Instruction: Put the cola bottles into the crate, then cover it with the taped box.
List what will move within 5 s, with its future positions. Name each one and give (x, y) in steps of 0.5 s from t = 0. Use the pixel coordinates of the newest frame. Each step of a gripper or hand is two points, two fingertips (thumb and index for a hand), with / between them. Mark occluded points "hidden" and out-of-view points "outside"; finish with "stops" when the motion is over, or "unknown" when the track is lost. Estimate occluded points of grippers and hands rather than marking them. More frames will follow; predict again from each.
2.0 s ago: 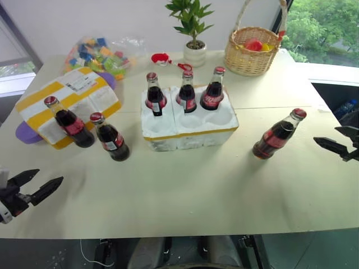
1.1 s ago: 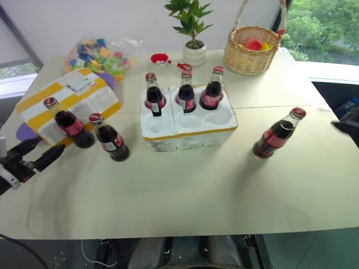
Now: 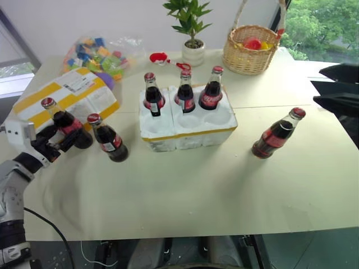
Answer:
glass cola bottle: (71, 124) (71, 124) (74, 126) (58, 99) (88, 50) (137, 55) (152, 73) (151, 80) (153, 87) (154, 94) (157, 118)
left gripper: (61, 124)/(82, 128) (72, 120)/(94, 123) (74, 120)/(93, 124) (67, 92)/(84, 103) (105, 45)/(113, 61) (154, 53)/(160, 73) (164, 70)/(173, 90) (162, 77)/(171, 95) (163, 83)/(171, 100) (164, 84)/(172, 102) (155, 76)/(164, 98)
right gripper: (319, 71)/(312, 99) (315, 71)/(308, 96) (312, 72)/(304, 96) (301, 78)/(293, 100) (300, 82)/(290, 102) (305, 88)/(292, 106) (307, 87)/(293, 104) (309, 87)/(295, 102) (310, 86)/(296, 101) (313, 85)/(298, 99) (313, 83)/(298, 98)

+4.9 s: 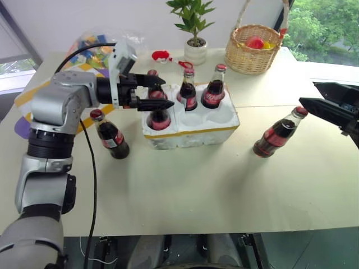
glass cola bottle: (111, 139) (111, 139) (111, 139) (111, 139) (125, 133) (147, 123) (172, 105) (187, 97) (187, 95) (192, 112) (192, 113)
left gripper: (166, 82)/(174, 104) (110, 49)/(120, 75) (84, 103)/(100, 125) (100, 122)/(116, 140) (124, 122)/(139, 140) (151, 115)/(163, 137) (178, 103)/(188, 122) (190, 94)/(203, 107) (186, 93)/(202, 103) (181, 90)/(203, 106) (144, 109)/(152, 131)
right gripper: (313, 85)/(298, 99) (311, 77)/(298, 95) (298, 72)/(288, 93) (293, 72)/(284, 93) (292, 74)/(282, 95) (289, 76)/(280, 96) (289, 80)/(279, 99) (296, 84)/(284, 103) (296, 88)/(283, 107) (296, 89)/(283, 108) (321, 111)/(305, 126)

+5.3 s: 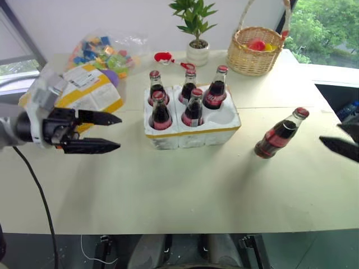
glass cola bottle: (277, 136) (277, 136) (277, 136) (282, 119) (258, 97) (224, 101) (216, 111) (221, 112) stops
white foam box with yellow tape: (68, 106) (68, 106) (68, 106) (68, 106) (68, 106) (68, 106) (68, 106) (68, 106) (69, 105) (69, 102) (70, 49)
left gripper: (122, 120)/(121, 146) (136, 123)/(136, 148) (141, 122)/(142, 147) (143, 122)/(145, 148) (144, 122)/(146, 147) (141, 119)/(146, 144) (79, 118)/(97, 139) (22, 124)/(44, 140) (17, 123)/(31, 137) (27, 117)/(35, 128) (15, 68)/(23, 79)
right gripper: (337, 125)/(319, 137) (306, 140)/(286, 147) (283, 132)/(265, 139) (278, 114)/(260, 121) (252, 95)/(234, 102) (224, 95)/(209, 107) (253, 88)/(240, 104) (282, 82)/(269, 99) (290, 84)/(278, 103) (298, 86)/(286, 105) (302, 95)/(289, 114)
human hand: outside outside outside outside (335, 91)/(332, 88) (328, 92)/(323, 92) (335, 89)/(328, 88) (344, 87)/(338, 85) (344, 88)/(338, 86) (341, 87)/(335, 86) (339, 88)/(333, 87)

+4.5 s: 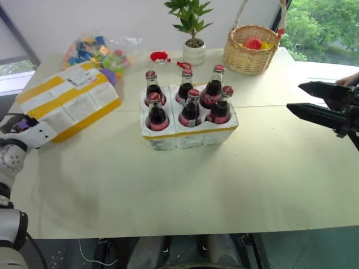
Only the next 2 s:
white foam box with yellow tape: (69, 102) (70, 49) (89, 29) (135, 59) (182, 89)
left gripper: (27, 117)/(35, 128) (15, 68)/(23, 79) (27, 45)/(33, 58) (73, 62)/(78, 79) (119, 79)/(122, 100)
right gripper: (298, 86)/(286, 105) (302, 95)/(289, 114) (303, 100)/(289, 118) (300, 100)/(286, 117) (298, 100)/(282, 116)

